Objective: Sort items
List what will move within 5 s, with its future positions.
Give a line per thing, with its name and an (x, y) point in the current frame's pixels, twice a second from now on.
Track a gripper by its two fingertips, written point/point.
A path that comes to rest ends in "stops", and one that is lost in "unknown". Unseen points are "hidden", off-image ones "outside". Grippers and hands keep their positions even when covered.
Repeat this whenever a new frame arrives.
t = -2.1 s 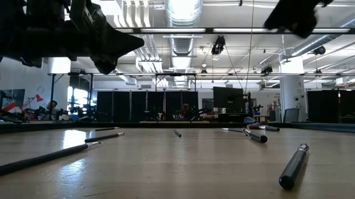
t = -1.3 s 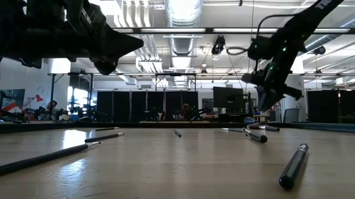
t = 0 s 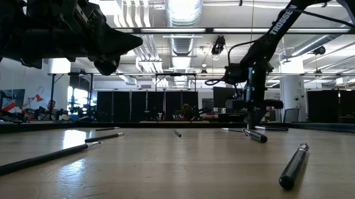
thick black makeup brush with fluffy bristles: (269, 128) (249, 94) (215, 48) (182, 1) hidden hidden hidden hidden (190, 1) hidden hidden
robot's left gripper: (141, 41)/(141, 41) (141, 41)/(141, 41) (147, 27)/(146, 25) outside outside outside outside (168, 4)/(167, 1) (168, 20)/(165, 6) (168, 24)/(166, 8) (168, 27)/(166, 12)
robot's right gripper: (251, 131)/(253, 131) (240, 98)/(240, 98) (226, 13)/(226, 14) outside outside outside outside outside outside outside outside

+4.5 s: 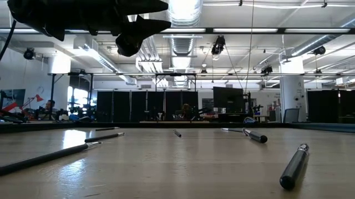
thin black makeup brush: (104, 138) (104, 138) (104, 138) (104, 138) (104, 138) (104, 138) (104, 138) (104, 138) (104, 138) (100, 135) (96, 133)
robot's left gripper: (168, 24)/(166, 8) (168, 27)/(166, 12) (167, 30)/(166, 15) (167, 33)/(165, 19) (167, 36)/(166, 22) (167, 38)/(168, 26) (167, 39)/(167, 29) (167, 40)/(167, 36) (152, 78)/(152, 78) (122, 117)/(130, 116) (116, 133)/(124, 133)
robot's right gripper: outside outside outside outside outside outside (313, 4)/(313, 4) (283, 12)/(283, 12) (238, 42)/(238, 42) (235, 43)/(234, 43) (235, 43)/(235, 43)

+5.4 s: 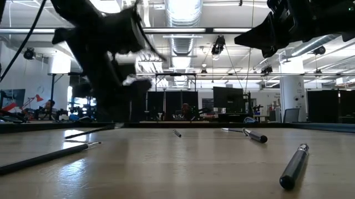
thin black makeup brush: (93, 132) (142, 91) (178, 52) (190, 43) (198, 41) (205, 39) hidden hidden hidden hidden hidden
robot's left gripper: (126, 119)/(126, 119) (160, 56)/(160, 56) (177, 20)/(177, 20) (187, 4)/(187, 4) (187, 3)/(187, 3) (182, 10)/(182, 8) (175, 27)/(176, 22) (175, 33)/(176, 27) (175, 38)/(177, 32) (176, 41)/(177, 36) (175, 44)/(177, 38)
robot's right gripper: (234, 40)/(234, 40) (236, 45)/(236, 45) (218, 25)/(218, 29) (193, 14)/(193, 25) (178, 12)/(178, 19) (190, 21)/(190, 22) outside outside outside outside outside

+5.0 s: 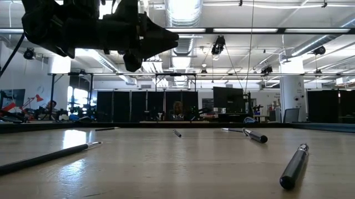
thick black makeup brush with silver ferrule: (256, 135) (256, 135) (256, 135) (256, 135) (256, 135) (259, 118) (233, 65) (183, 6) (168, 2) (166, 1) (165, 1)
robot's left gripper: (175, 44)/(177, 38) (167, 56)/(167, 56) (163, 68)/(163, 68) (161, 72)/(161, 72) (161, 72)/(161, 72) (160, 73)/(160, 73) (157, 52)/(157, 51) (162, 20)/(161, 10) (167, 12)/(165, 1) (170, 8)/(169, 5) (168, 12)/(167, 9)
robot's right gripper: outside outside (264, 72)/(266, 73) (245, 114)/(258, 116) (237, 135)/(247, 134) (240, 131)/(240, 131) (208, 55)/(208, 55) outside outside outside outside

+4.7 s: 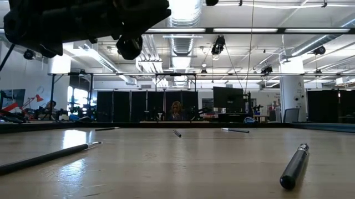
thick black makeup brush with silver ferrule: (165, 1) (165, 1) (165, 2) (175, 3) hidden hidden hidden hidden hidden hidden hidden
robot's left gripper: (168, 11)/(167, 8) (168, 12)/(168, 9) (169, 14)/(168, 12) (169, 21)/(169, 14) (170, 33)/(170, 19) (171, 41)/(170, 29) (171, 43)/(171, 31) (170, 48)/(171, 37) (170, 50)/(171, 39) (170, 50)/(171, 40) (169, 54)/(169, 52)

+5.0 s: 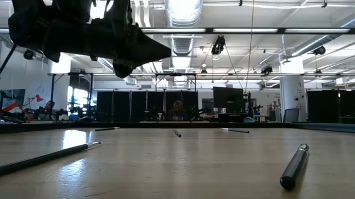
thin black makeup brush: (236, 130) (236, 130) (236, 130) (236, 130) (234, 126) (232, 119) (225, 100) (203, 36) (199, 5) (198, 2) (198, 1)
robot's left gripper: (169, 54)/(169, 52) (165, 63)/(165, 63) (154, 70)/(154, 70) (151, 77)/(151, 77) (151, 77)/(151, 77) (151, 77)/(151, 77) (152, 67)/(152, 67) (175, 42)/(176, 33) (190, 20)/(191, 8) (197, 6)/outside (201, 4)/(201, 3)
robot's right gripper: outside (270, 1)/(270, 1) (223, 60)/(223, 60) (224, 107)/(227, 107) (220, 125)/(226, 125) (221, 131)/(222, 130) (207, 97)/(208, 97) (194, 8)/(194, 8) outside outside outside

